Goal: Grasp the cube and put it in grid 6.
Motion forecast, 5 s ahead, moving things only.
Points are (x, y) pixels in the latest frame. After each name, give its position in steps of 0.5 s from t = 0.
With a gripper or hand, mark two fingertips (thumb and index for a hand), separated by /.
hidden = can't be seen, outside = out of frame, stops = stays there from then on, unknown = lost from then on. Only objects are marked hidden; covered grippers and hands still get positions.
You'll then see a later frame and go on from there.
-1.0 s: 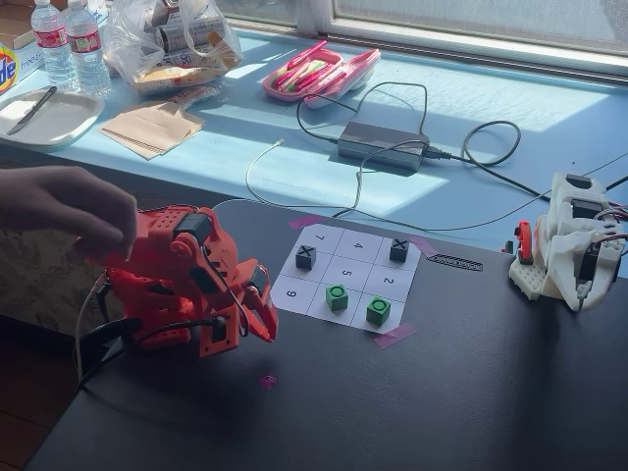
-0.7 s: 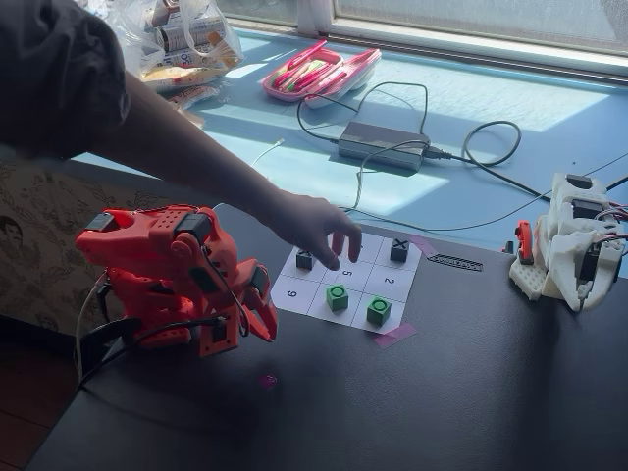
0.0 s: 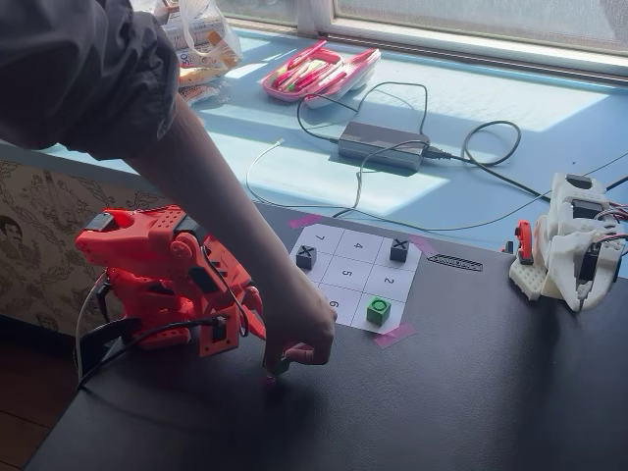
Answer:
green cube with O mark: (277, 362) (267, 374) (267, 374) (267, 374) (267, 374) (267, 374) (264, 372) (261, 366) (316, 287) (332, 293) (334, 298)
human hand: (270, 368)/(287, 355) (235, 442)/(275, 414) outside outside outside outside outside outside outside outside outside
gripper: (259, 340)/(259, 340) (259, 340)/(259, 340) (259, 339)/(260, 339) (262, 332)/(267, 332) (250, 321)/(281, 333) (245, 361)/(273, 381) (250, 376)/(268, 389) (251, 375)/(261, 381) (307, 305)/(319, 306) (320, 303)/(332, 301) (322, 307)/(354, 304)

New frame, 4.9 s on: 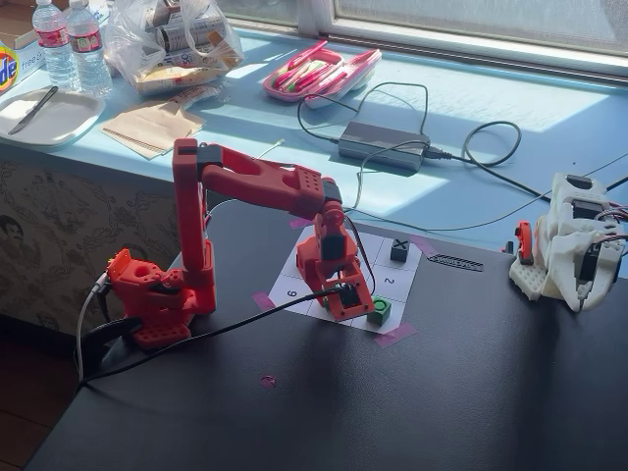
gripper: (322, 307)/(341, 305) (327, 286)/(371, 278) (260, 328)/(295, 324) (257, 335)/(258, 335) stops

